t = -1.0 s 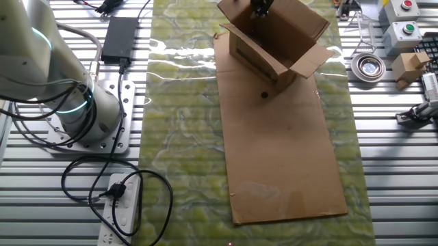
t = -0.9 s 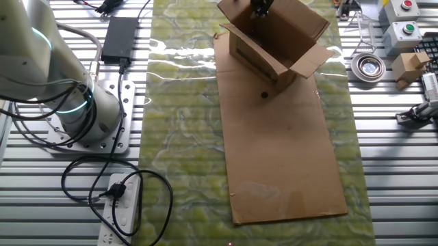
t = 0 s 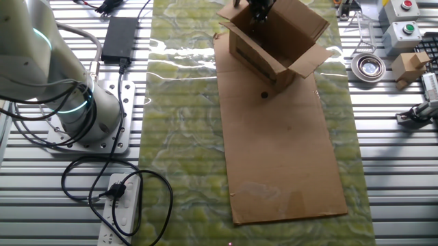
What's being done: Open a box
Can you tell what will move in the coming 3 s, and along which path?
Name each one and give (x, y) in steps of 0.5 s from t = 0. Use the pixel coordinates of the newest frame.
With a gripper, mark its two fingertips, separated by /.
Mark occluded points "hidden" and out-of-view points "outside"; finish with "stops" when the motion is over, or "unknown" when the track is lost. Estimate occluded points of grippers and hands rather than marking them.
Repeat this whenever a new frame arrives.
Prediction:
gripper: (237, 9)/(251, 24) (237, 11)/(250, 25) (239, 15)/(248, 25) (243, 21)/(244, 22) (244, 22)/(245, 23) (244, 23)/(245, 23) (242, 14)/(248, 20)

